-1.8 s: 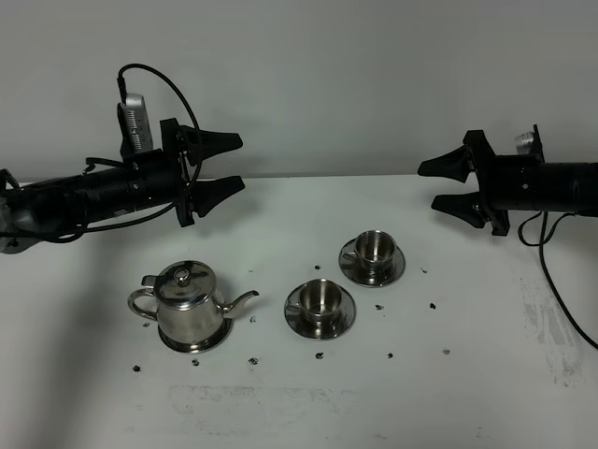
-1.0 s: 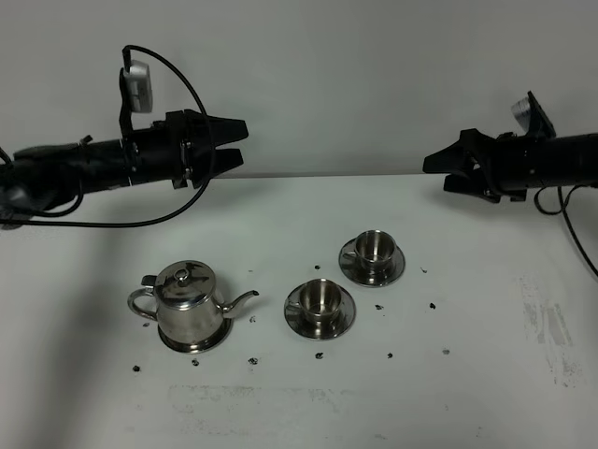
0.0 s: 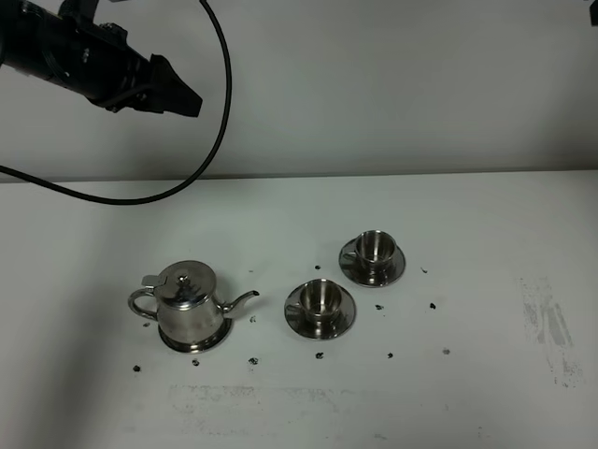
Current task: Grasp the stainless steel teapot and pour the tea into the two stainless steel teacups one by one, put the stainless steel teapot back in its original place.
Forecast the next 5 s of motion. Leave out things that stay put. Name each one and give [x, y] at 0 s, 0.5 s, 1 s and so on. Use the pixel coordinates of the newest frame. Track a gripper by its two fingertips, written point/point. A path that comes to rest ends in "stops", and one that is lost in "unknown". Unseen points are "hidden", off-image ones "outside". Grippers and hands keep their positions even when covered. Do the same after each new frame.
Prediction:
left gripper: [197, 112]/[202, 101] [189, 122]/[194, 110] [182, 132]/[186, 120] [179, 137]/[184, 125] [179, 139]/[184, 127] [179, 140]/[185, 128] [180, 148]/[186, 136] [159, 142]/[165, 130] [125, 189]/[124, 159] [114, 231]/[110, 187] [116, 262]/[117, 213]

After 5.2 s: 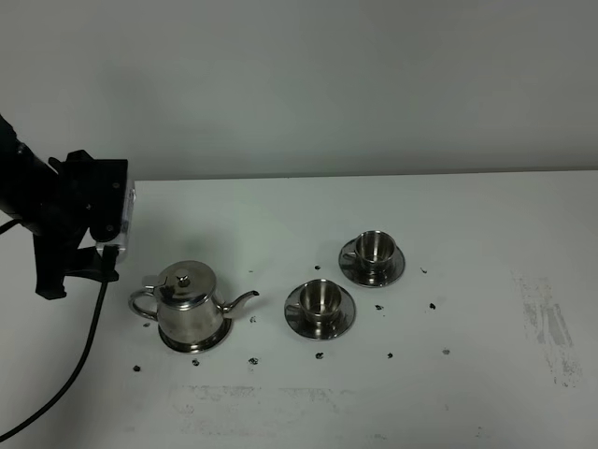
stainless steel teapot: [189, 304] [189, 304] [189, 304] [189, 304] [191, 304] [196, 302] [202, 299] [205, 298] [201, 268] [215, 226] [232, 236]
round steel teapot saucer: [194, 323] [194, 323] [194, 323] [194, 323] [197, 322] [201, 320] [208, 318] [212, 319] stops
left gripper: [118, 276]/[122, 224] [138, 292]/[147, 240] [149, 300]/[160, 251] [160, 305]/[171, 257] [166, 308]/[174, 267] [170, 306]/[175, 277] [173, 301]/[177, 282] [175, 295]/[177, 286] [168, 268]/[170, 259] [182, 227]/[185, 218] [203, 230]/[206, 222]

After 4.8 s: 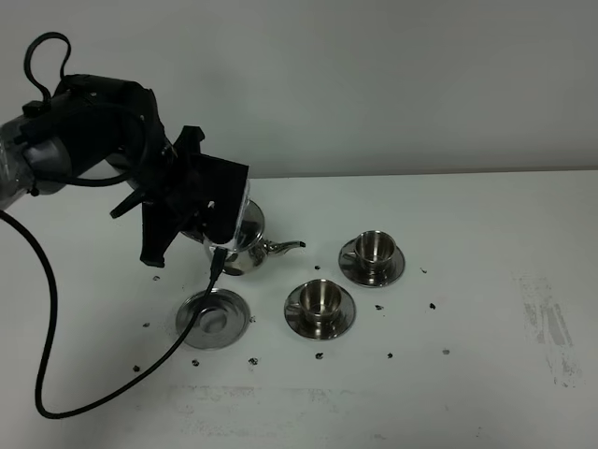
stainless steel teapot: [232, 238] [232, 234] [245, 239] [254, 236] [257, 231] [258, 229] [261, 231] [265, 227] [269, 222] stops
left gripper: [203, 233]/[206, 224] [205, 224]/[208, 216] [221, 223]/[225, 216] [231, 217]/[236, 211] [234, 212]/[239, 206] [235, 210]/[240, 203] [240, 211]/[245, 204] [245, 207]/[249, 200] [249, 202]/[254, 195] stops

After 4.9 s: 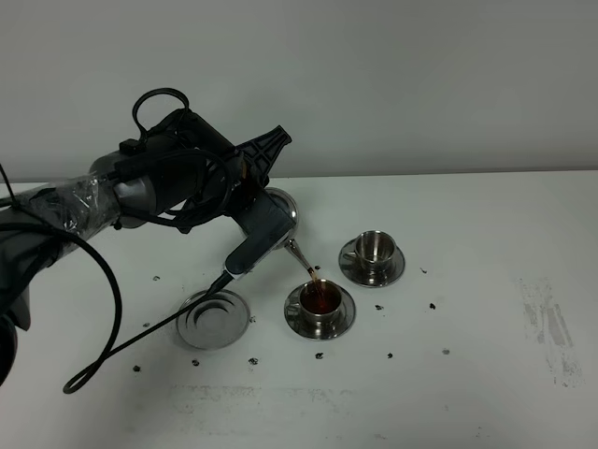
stainless steel teapot: [267, 221] [273, 229] [268, 231] [264, 231] [264, 262] [253, 316] [254, 289] [254, 261] [254, 234] [275, 219] [295, 203]
left gripper: [249, 200]/[253, 194] [251, 211]/[256, 204] [242, 217]/[247, 210] [231, 224]/[234, 216] [226, 267]/[227, 258] [218, 334]/[214, 324] [218, 304]/[216, 295] [219, 275]/[217, 266] [220, 246]/[219, 237] [245, 224]/[245, 216] [269, 202]/[271, 195]

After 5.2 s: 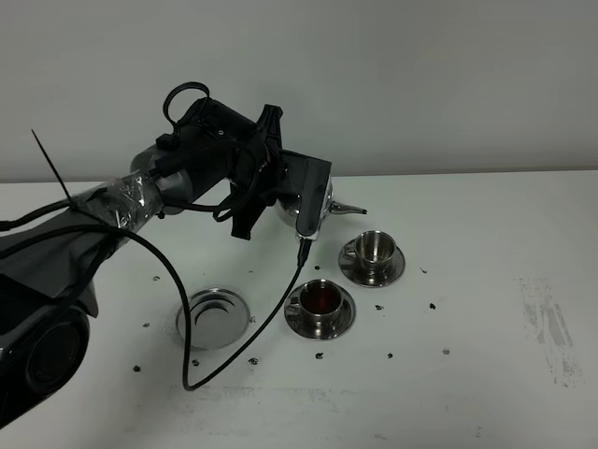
stainless steel teapot: [304, 197] [307, 196] [311, 195] [313, 193] [315, 190] [315, 186] [316, 183] [318, 182] [319, 184] [322, 185] [321, 193]
left gripper: [279, 194]/[281, 186] [285, 189]/[287, 182] [290, 184]/[294, 178] [294, 180]/[297, 174] [295, 177]/[299, 171] [296, 173]/[300, 166] [298, 169]/[302, 162] [301, 168]/[304, 161] [302, 170]/[306, 163] [305, 170]/[309, 164] [303, 180]/[307, 173]

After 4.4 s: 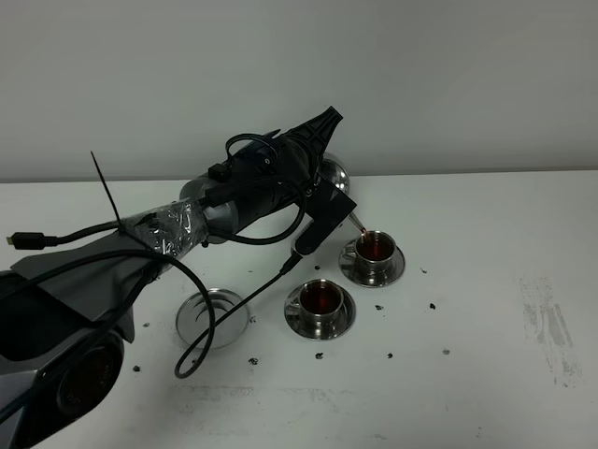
stainless steel teapot: [322, 184] [321, 192] [320, 200] [313, 208] [281, 215] [270, 215] [272, 222] [277, 234] [266, 245] [225, 261] [199, 280]
left gripper: [306, 169]/[309, 163] [303, 179]/[307, 172] [301, 188]/[305, 181] [292, 198]/[295, 192] [255, 213]/[256, 205] [246, 229]/[243, 222] [252, 245]/[246, 240] [260, 257]/[253, 252] [248, 269]/[241, 264] [204, 287]/[198, 282] [176, 307]/[170, 302]

